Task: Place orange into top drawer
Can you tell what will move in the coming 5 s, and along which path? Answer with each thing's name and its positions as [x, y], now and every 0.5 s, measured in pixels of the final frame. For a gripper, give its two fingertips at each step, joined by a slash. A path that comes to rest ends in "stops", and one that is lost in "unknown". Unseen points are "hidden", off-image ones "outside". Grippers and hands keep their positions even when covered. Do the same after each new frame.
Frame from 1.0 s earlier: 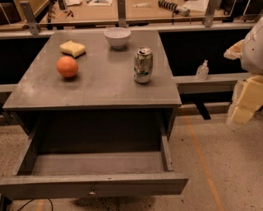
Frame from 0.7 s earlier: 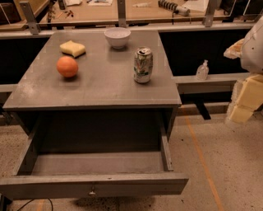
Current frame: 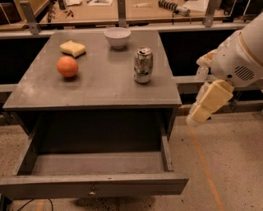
orange: [67, 67] [67, 67] [67, 67] [67, 67] [67, 67] [67, 67] [67, 67] [67, 66] [68, 65] [71, 65] [81, 63]
robot gripper with yellow fingers: [191, 123]/[198, 62] [151, 123]/[163, 68] [138, 123]/[150, 69] [115, 111]/[136, 64] [96, 97]/[119, 58] [79, 84]/[101, 52] [67, 77]/[87, 51] [60, 76]/[77, 52] [60, 75]/[71, 56] [64, 75]/[73, 58] [72, 75]/[82, 56]

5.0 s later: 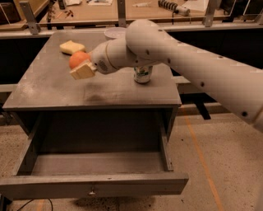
orange: [81, 63] [93, 84] [103, 105] [103, 117] [102, 129] [102, 137] [104, 144] [105, 151] [103, 161] [106, 154] [112, 147]
robot gripper with yellow fingers: [72, 75]/[82, 56] [83, 97]/[94, 77] [91, 117]/[102, 97] [92, 128]/[102, 110] [93, 140]/[102, 124] [93, 148]/[102, 133] [95, 155]/[103, 140] [91, 159]/[108, 137] [93, 153]/[112, 136] [112, 136]/[119, 129] [120, 111]/[123, 107]

